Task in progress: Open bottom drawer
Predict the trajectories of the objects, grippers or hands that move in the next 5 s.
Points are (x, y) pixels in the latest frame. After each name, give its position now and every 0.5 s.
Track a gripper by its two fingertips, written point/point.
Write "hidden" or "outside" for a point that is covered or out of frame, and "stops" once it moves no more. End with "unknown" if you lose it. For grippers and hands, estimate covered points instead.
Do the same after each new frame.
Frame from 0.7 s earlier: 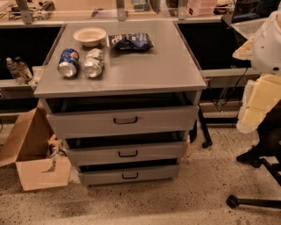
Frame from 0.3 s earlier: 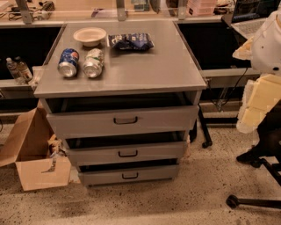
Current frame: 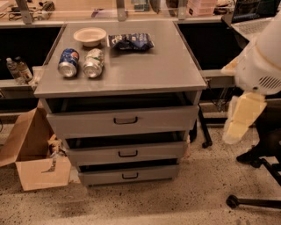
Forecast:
white robot gripper with yellow fingers: (222, 71)/(229, 142) (190, 106)/(199, 170) (173, 127)/(182, 186) (164, 141)/(173, 198) (158, 166)/(168, 217) (151, 176)/(158, 223) (148, 177)/(154, 222) (146, 175)/(153, 218) (144, 173)/(151, 214) (145, 167)/(151, 205) (148, 163)/(152, 199)

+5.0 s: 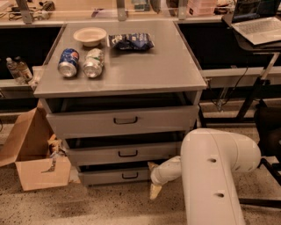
grey drawer with black handle: (129, 171) (129, 171) (129, 171) (129, 172) (129, 175) (129, 178) (130, 180) (130, 180) (130, 182) (130, 186) (130, 189)
white robot gripper with yellow fingers: (148, 163)/(152, 199) (150, 162)/(151, 196) (150, 163)/(150, 192) (149, 166)/(148, 188) (148, 173)/(147, 184) (148, 171)/(148, 193) (148, 169)/(148, 203) (148, 173)/(149, 207) (148, 182)/(149, 210) (148, 192)/(149, 209) (148, 197)/(149, 209)

